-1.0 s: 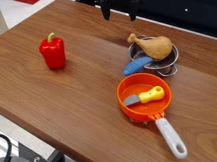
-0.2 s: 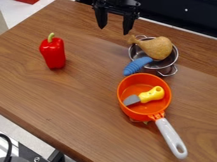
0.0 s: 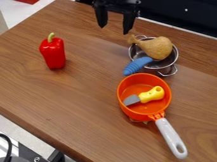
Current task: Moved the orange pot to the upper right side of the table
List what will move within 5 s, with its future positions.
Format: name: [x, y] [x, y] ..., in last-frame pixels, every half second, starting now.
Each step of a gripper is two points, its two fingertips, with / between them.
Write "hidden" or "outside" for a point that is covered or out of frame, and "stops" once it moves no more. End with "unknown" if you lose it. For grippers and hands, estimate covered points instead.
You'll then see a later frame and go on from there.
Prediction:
orange pot with gray handle: [149, 105] [149, 105] [149, 105] [149, 105] [149, 105] [150, 105] [143, 108] [135, 111] [125, 79] [116, 36] [106, 27]
toy knife with yellow handle: [145, 96] [145, 96] [145, 96] [145, 96] [145, 96] [147, 95] [142, 98] [138, 101] [128, 71] [118, 31] [109, 23]
black two-finger gripper: [102, 28]/[125, 34] [90, 43]/[118, 48] [92, 75]/[124, 78] [94, 82]/[126, 86] [98, 95]/[130, 101] [99, 101]/[127, 107] [107, 105]/[121, 107] [105, 101]/[112, 102] [96, 72]/[103, 73] [90, 35]/[96, 34] [84, 25]/[89, 25]

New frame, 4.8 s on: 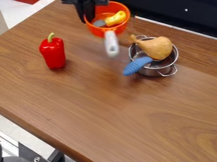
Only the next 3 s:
orange pot with gray handle: [108, 24] [103, 32] [101, 39] [101, 42] [102, 44] stops
toy knife with yellow handle: [111, 20] [107, 29] [105, 36] [106, 39] stops
black two-finger gripper: [84, 23]/[90, 22] [83, 28]/[88, 29] [82, 33]/[87, 35] [81, 36]/[91, 40] [78, 34]/[94, 38] [73, 27]/[95, 32] [71, 30]/[93, 37]

